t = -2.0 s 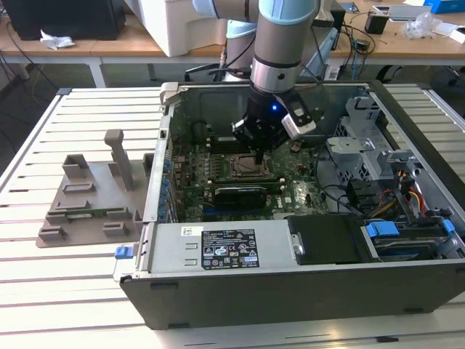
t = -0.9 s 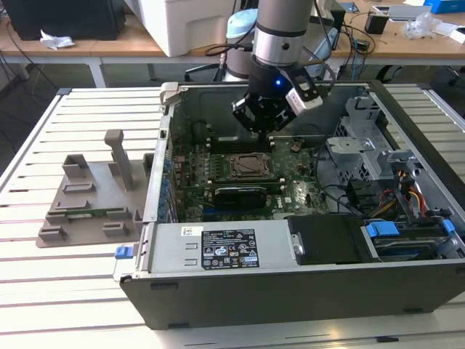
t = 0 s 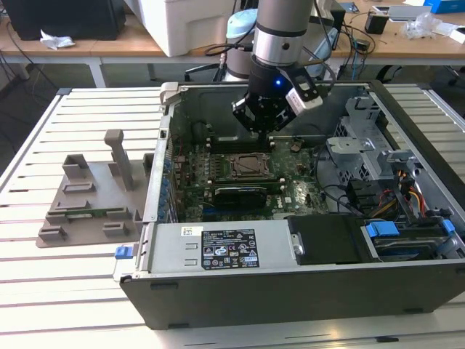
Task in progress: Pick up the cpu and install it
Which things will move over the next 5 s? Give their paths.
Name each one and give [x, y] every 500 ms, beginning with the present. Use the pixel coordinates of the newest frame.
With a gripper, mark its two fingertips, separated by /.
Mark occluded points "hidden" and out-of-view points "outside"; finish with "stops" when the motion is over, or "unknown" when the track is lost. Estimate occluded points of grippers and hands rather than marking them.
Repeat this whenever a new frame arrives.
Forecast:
gripper: [259, 145]/[259, 145] [259, 145]/[259, 145] [260, 153]/[259, 153] [259, 151]/[259, 151] [259, 159]/[258, 159] [252, 166]/[252, 166] [246, 170]/[246, 170] [244, 175]/[244, 175] [238, 177]/[238, 177] [237, 177]/[237, 177] [243, 179]/[243, 179]

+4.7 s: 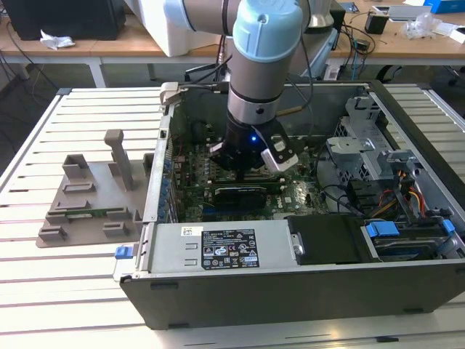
gripper: [238, 178]/[238, 178] [247, 179]/[246, 179] [264, 177]/[264, 177] [262, 174]/[262, 174] [249, 174]/[248, 174] [235, 175]/[235, 175] [228, 175]/[228, 175] [228, 175]/[227, 175] [227, 174]/[227, 174] [228, 168]/[227, 168] [237, 167]/[237, 167]

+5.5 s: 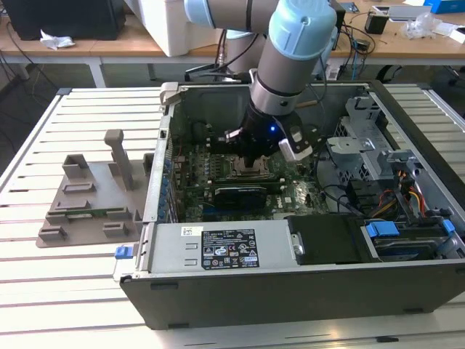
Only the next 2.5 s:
gripper: [247, 164]/[247, 164] [251, 162]/[250, 162] [251, 160]/[251, 160] [252, 151]/[252, 151] [253, 142]/[253, 142] [253, 142]/[253, 142]

